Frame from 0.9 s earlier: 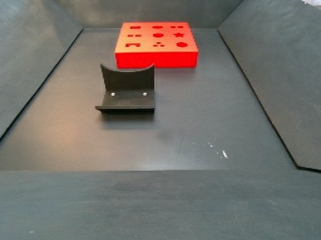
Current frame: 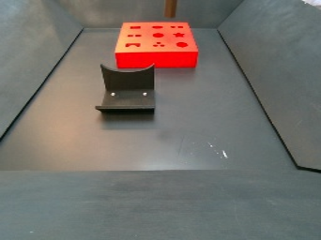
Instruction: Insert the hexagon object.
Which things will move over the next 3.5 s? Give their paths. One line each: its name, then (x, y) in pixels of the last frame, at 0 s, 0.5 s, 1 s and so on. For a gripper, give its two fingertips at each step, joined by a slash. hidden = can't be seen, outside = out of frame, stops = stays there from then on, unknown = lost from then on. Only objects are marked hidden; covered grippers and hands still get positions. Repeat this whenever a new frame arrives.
brown hexagonal peg: (172, 0) (177, 19) (183, 22) (183, 24) (183, 27) (184, 32) (186, 37) (187, 42)
robot gripper: outside (170, 14)/(185, 14) (177, 17)/(191, 17) (176, 19)/(191, 19) (176, 22)/(191, 22) (178, 27)/(192, 27) (179, 33)/(193, 32) (181, 38)/(195, 37)

